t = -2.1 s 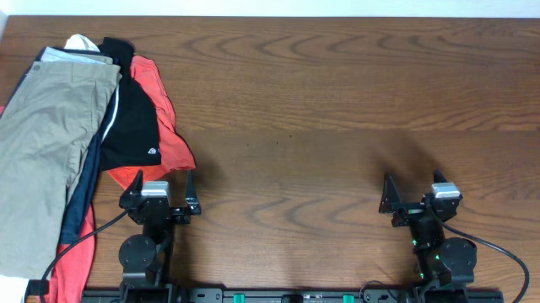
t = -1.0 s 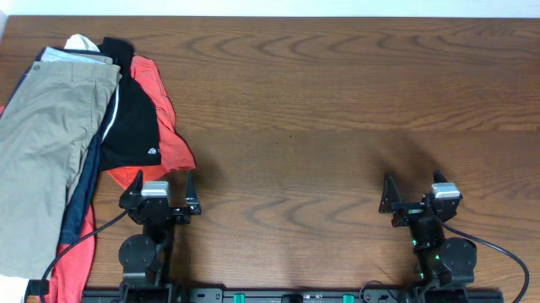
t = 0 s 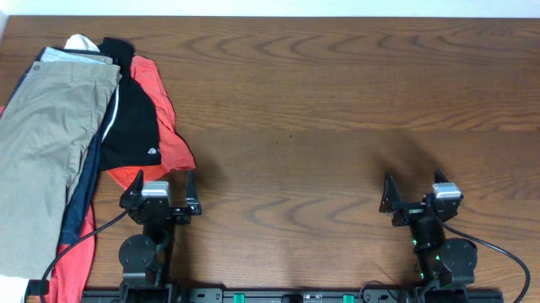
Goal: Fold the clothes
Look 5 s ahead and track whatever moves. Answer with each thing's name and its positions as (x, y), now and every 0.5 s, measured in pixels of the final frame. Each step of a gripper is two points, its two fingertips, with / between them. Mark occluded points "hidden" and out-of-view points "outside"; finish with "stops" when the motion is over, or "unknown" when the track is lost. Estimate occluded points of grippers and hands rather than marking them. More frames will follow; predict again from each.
khaki shorts: (42, 156) (42, 156) (42, 156) (42, 156) (42, 156) (42, 156) (42, 156) (42, 156) (49, 157) (135, 161) (232, 157)
left gripper: (140, 171)/(190, 171) (146, 164)/(195, 164) (136, 129)/(185, 132) (134, 90)/(154, 114) (99, 95)/(114, 119) (74, 121)/(88, 143) (84, 129)/(93, 149) (81, 134)/(85, 144) (75, 100)/(79, 108) (186, 83)/(190, 90) (317, 94)/(322, 99)
right gripper: (388, 173)/(438, 170) (399, 163)/(452, 161) (402, 137)/(455, 133) (383, 88)/(411, 86) (360, 97)/(368, 122) (356, 103)/(366, 127) (353, 104)/(364, 128) (353, 104)/(364, 128) (355, 97)/(365, 123) (403, 84)/(409, 114) (453, 87)/(453, 120)

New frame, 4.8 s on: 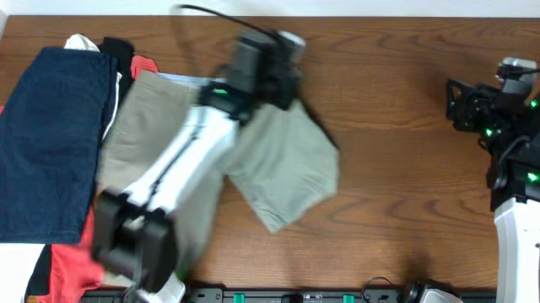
khaki shorts: (209, 157) (265, 158) (267, 158) (267, 158) (267, 158) (267, 159) (267, 159) (267, 160) (288, 163) (309, 167) (309, 167)
left gripper: (287, 91)/(292, 96) (361, 98)/(368, 103) (263, 35)/(268, 59) (202, 34)/(202, 61) (199, 34)/(199, 61) (199, 34)/(199, 61) (200, 34)/(200, 61) (200, 35)/(200, 62) (214, 35)/(213, 61) (249, 40)/(243, 66) (323, 66)/(307, 91)
right gripper: (449, 81)/(450, 116) (460, 95)/(458, 126) (403, 135)/(412, 157) (384, 158)/(379, 180) (379, 175)/(374, 199) (391, 183)/(388, 195) (387, 179)/(385, 190) (384, 174)/(382, 184) (413, 170)/(426, 188) (442, 163)/(471, 188) (434, 149)/(465, 172)

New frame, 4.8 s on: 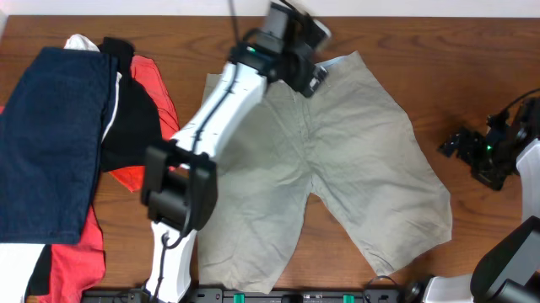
khaki shorts: (309, 167) (309, 167) (309, 167) (309, 167) (303, 159) (290, 146) (272, 142) (270, 142) (270, 141) (270, 140) (288, 131)
left gripper: (319, 61)/(304, 86) (330, 76)/(313, 100) (333, 87)/(320, 104) (328, 92)/(324, 98) (313, 81)/(309, 86) (289, 70)/(286, 75) (261, 68)/(258, 73) (255, 49)/(242, 72) (236, 42)/(225, 68) (215, 37)/(207, 64) (213, 37)/(206, 64)
right gripper: (440, 150)/(470, 173) (424, 148)/(455, 168) (415, 148)/(447, 167) (414, 151)/(446, 170) (414, 150)/(446, 169) (416, 147)/(447, 165) (412, 144)/(441, 161) (377, 124)/(383, 140) (379, 125)/(381, 138) (388, 129)/(388, 139) (405, 102)/(404, 111)

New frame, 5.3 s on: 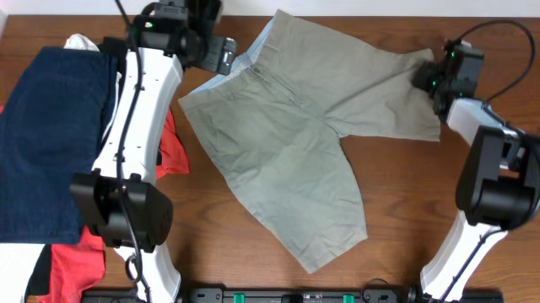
khaki shorts: (306, 123) (309, 124) (309, 124) (311, 124) (332, 122) (381, 113) (381, 113) (373, 113) (350, 115) (336, 116) (336, 116)
left gripper: (218, 39)/(212, 66) (225, 41)/(217, 68) (215, 39)/(209, 66) (208, 38)/(202, 65) (208, 40)/(203, 67) (226, 45)/(218, 72) (296, 66)/(284, 87) (291, 82)/(285, 92) (255, 83)/(252, 89) (225, 80)/(224, 93) (208, 89)/(210, 115)
right gripper: (419, 74)/(418, 82) (407, 76)/(433, 91) (385, 121)/(415, 132) (348, 169)/(363, 171) (378, 157)/(383, 161) (432, 116)/(439, 124) (416, 115)/(444, 130) (415, 118)/(444, 133) (415, 119)/(444, 134) (428, 123)/(457, 140) (444, 141)/(474, 162)

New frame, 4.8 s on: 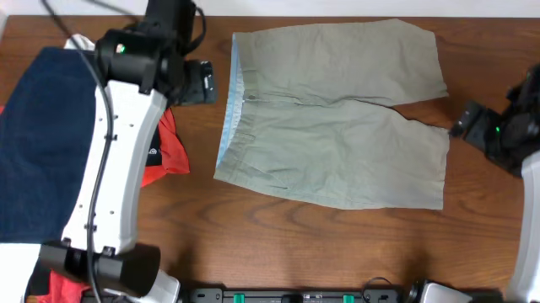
khaki shorts: (336, 116) (336, 116) (336, 116) (336, 116) (336, 116) (336, 117) (336, 117) (336, 117) (336, 117) (333, 110) (323, 112)
left gripper: (197, 69)/(199, 96) (228, 128)/(231, 153) (229, 141)/(231, 162) (229, 154)/(231, 170) (228, 161)/(230, 169) (225, 157)/(227, 163) (224, 156)/(226, 162) (224, 156)/(226, 162) (224, 156)/(226, 162) (221, 148)/(223, 154) (209, 157)/(211, 163)
right gripper: (451, 133)/(481, 153) (429, 156)/(460, 180) (416, 158)/(445, 180) (403, 161)/(430, 180) (400, 167)/(427, 186) (397, 193)/(423, 211) (396, 207)/(419, 224) (406, 210)/(422, 223) (406, 205)/(413, 212) (411, 186)/(417, 193) (434, 165)/(439, 172)

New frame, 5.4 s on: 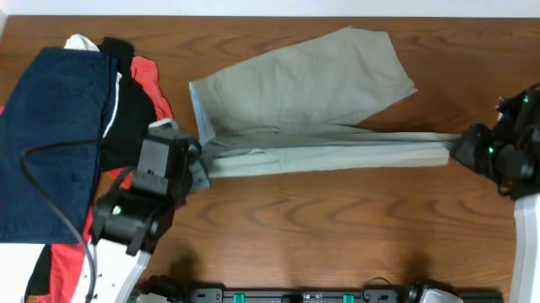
khaki shorts: (314, 114) (323, 134) (310, 128) (299, 124) (297, 124) (295, 125) (318, 132) (341, 138) stops
left gripper: (199, 165)/(201, 171) (192, 184)/(194, 190) (200, 149)/(202, 154) (205, 117)/(207, 126) (197, 105)/(199, 126) (190, 100)/(194, 123) (195, 104)/(200, 128) (205, 110)/(211, 136) (224, 121)/(224, 146) (231, 122)/(231, 144) (238, 123)/(237, 141)
right gripper: (452, 149)/(456, 155) (454, 132)/(456, 140) (411, 102)/(413, 109) (375, 80)/(380, 88) (372, 91)/(389, 104) (386, 105)/(391, 114) (418, 112)/(428, 125) (443, 115)/(459, 132) (423, 108)/(440, 124) (419, 111)/(437, 127) (414, 114)/(434, 130)

